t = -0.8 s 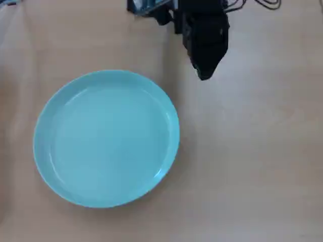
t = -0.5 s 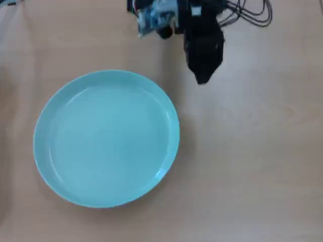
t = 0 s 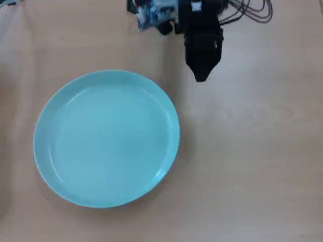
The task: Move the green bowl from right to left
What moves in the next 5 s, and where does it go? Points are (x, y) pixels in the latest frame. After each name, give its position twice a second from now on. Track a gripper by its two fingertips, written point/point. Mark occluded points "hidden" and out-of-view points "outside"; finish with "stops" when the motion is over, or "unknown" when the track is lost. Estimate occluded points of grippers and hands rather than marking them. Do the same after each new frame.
turquoise shallow bowl: (106, 139) (106, 139) (106, 139) (106, 139) (106, 139) (107, 139) (109, 138) (138, 141) (184, 147) (230, 153) (277, 142)
gripper: (200, 79)/(199, 74) (183, 78)/(189, 68) (153, 73)/(167, 64) (147, 87)/(162, 80) (145, 99)/(160, 91) (147, 101)/(160, 95) (159, 97)/(159, 97) (168, 101)/(168, 101) (199, 105)/(199, 105) (235, 100)/(235, 100) (269, 85)/(269, 85)

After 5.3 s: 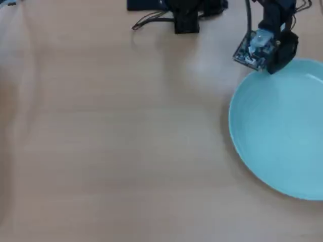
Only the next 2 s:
turquoise shallow bowl: (305, 129) (317, 116) (316, 121) (315, 126) (314, 130)
gripper: (280, 75)/(280, 75) (287, 66)/(287, 66) (281, 73)/(281, 73) (280, 79)/(280, 79) (287, 84)/(278, 72)

